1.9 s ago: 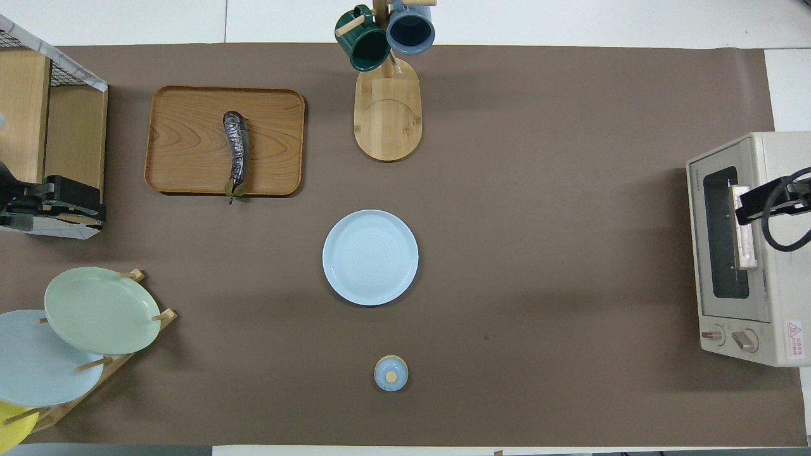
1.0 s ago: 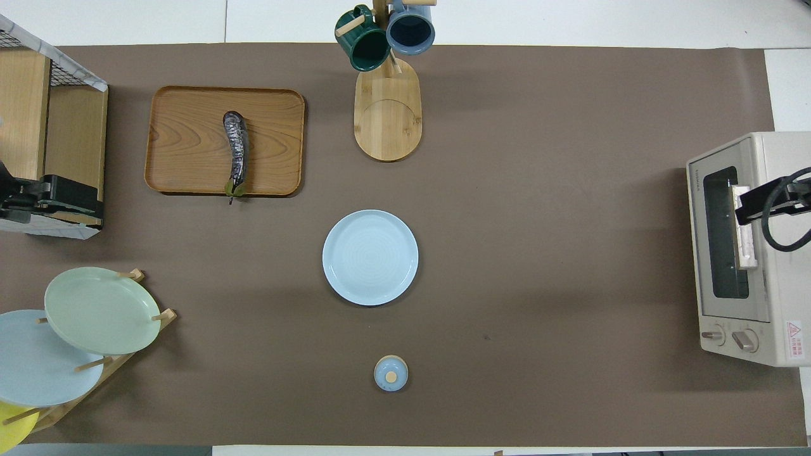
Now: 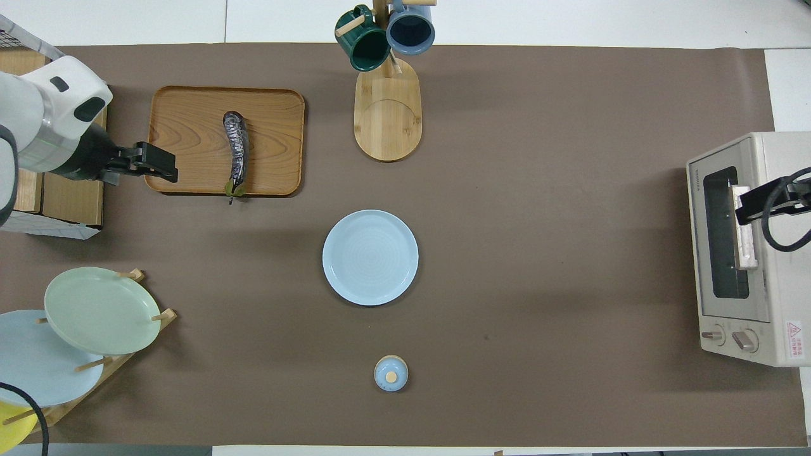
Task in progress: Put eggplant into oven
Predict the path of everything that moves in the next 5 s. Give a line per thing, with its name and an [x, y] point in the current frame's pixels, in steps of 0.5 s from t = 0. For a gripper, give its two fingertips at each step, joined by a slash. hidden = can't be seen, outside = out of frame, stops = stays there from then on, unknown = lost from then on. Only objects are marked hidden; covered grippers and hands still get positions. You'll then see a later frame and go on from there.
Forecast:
purple eggplant: [236, 153] [236, 153] [236, 153] [236, 153] [236, 153] [236, 153] [255, 166] [292, 189] [328, 213] [365, 251] [375, 262]
robot's left gripper: [172, 174]/[118, 178] [199, 160]/[150, 164] [219, 153]/[173, 156] [249, 155]/[205, 156] [255, 160]/[216, 162] [254, 163]/[221, 164] [245, 164]/[234, 164] [246, 163]/[234, 166] [335, 215]/[322, 217] [376, 254]/[364, 256] [385, 269]/[373, 270]
robot's right gripper: outside/[744, 216] outside/[744, 216] outside/[744, 216] outside/[744, 216] outside/[744, 216] outside/[743, 217] [765, 210]/[743, 212] [728, 228]/[727, 228] [735, 238]/[734, 238] [747, 245]/[746, 245] [738, 246]/[738, 246]

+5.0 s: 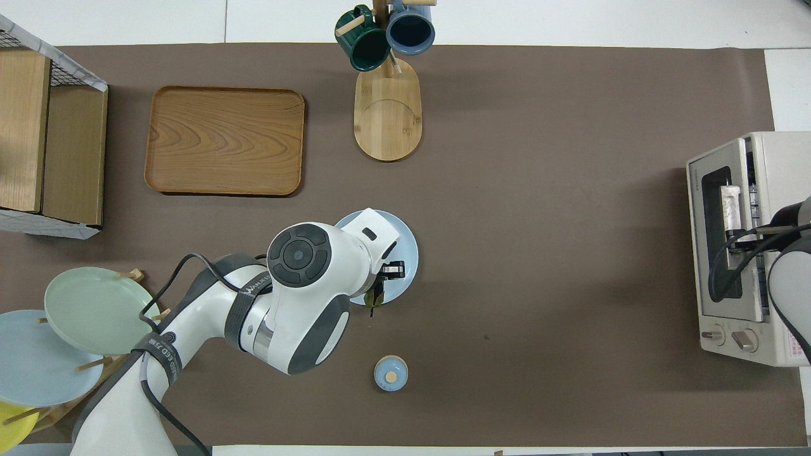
purple eggplant: [375, 262] [376, 261] [376, 261] [376, 261] [376, 261] [376, 261] [376, 261] [395, 256] [499, 225] [558, 208] hidden
light blue plate: [370, 257] [370, 257] [370, 257] [370, 257] [370, 257] [370, 257] [370, 257] [388, 253] [492, 226] [551, 212] hidden
oven door with glass window: [724, 232] [677, 234] [658, 238] stops
robot's left gripper: [385, 269]/[373, 270] [392, 264]/[356, 268] [328, 215]/[280, 221] [248, 204]/[199, 205] [192, 207]/[133, 206] [160, 230]/[95, 229] [169, 242]/[107, 241] [168, 237]/[106, 237] [164, 235]/[101, 236] stops
robot's right gripper: [737, 246]/[737, 246] [642, 243]/[641, 243] [615, 234]/[615, 234] [545, 223]/[531, 224] [365, 242]/[350, 242] [332, 253]/[316, 256] [337, 264]/[319, 269] [337, 273]/[329, 275] [386, 254]/[385, 254] [545, 230]/[543, 231] [666, 230]/[665, 230]

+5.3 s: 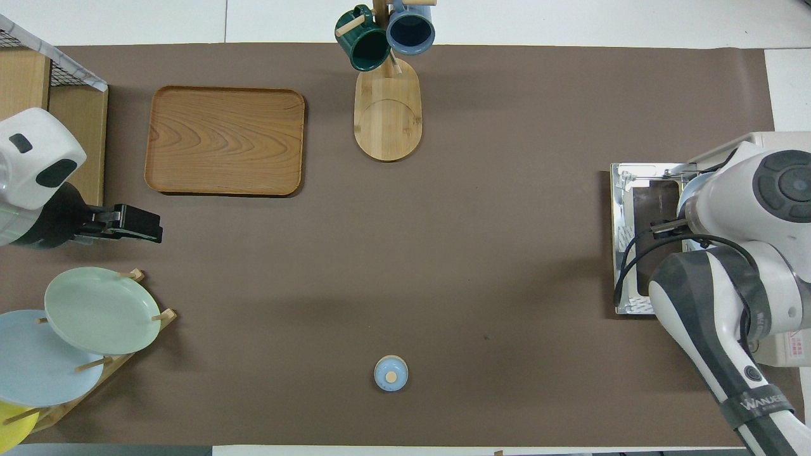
light blue plate: [724, 219] [727, 226] [718, 228] hidden [724, 233] [724, 233] [729, 233] hidden [750, 232] stops
oven door with glass window: [658, 238] [658, 238] [658, 238] [658, 238] [658, 238] [658, 238] [679, 234] [710, 232] [727, 232] stops
robot's left gripper: [158, 233]/[95, 235] [144, 230]/[77, 231] [145, 230]/[78, 232] [144, 230]/[77, 231] [136, 228]/[69, 231] stops
robot's right gripper: [682, 226]/[680, 227] [687, 234]/[686, 234] [689, 239]/[673, 242] [606, 223]/[605, 223] [577, 233]/[577, 233] [607, 230]/[607, 230] [627, 227]/[626, 227] [745, 218]/[745, 219] [742, 216]/[742, 216] [748, 219]/[709, 229] [767, 212]/[699, 225]

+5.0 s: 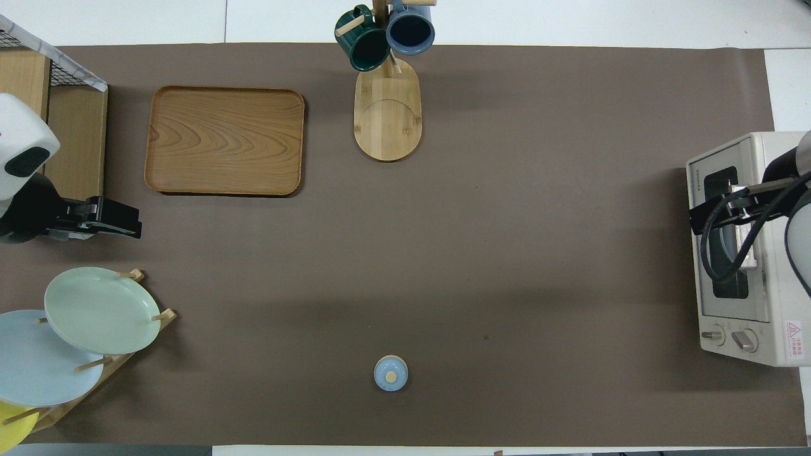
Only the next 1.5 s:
robot's right gripper: [766, 213]/[698, 226] [775, 210]/[706, 223] [784, 210]/[714, 221] [788, 208]/[717, 215]

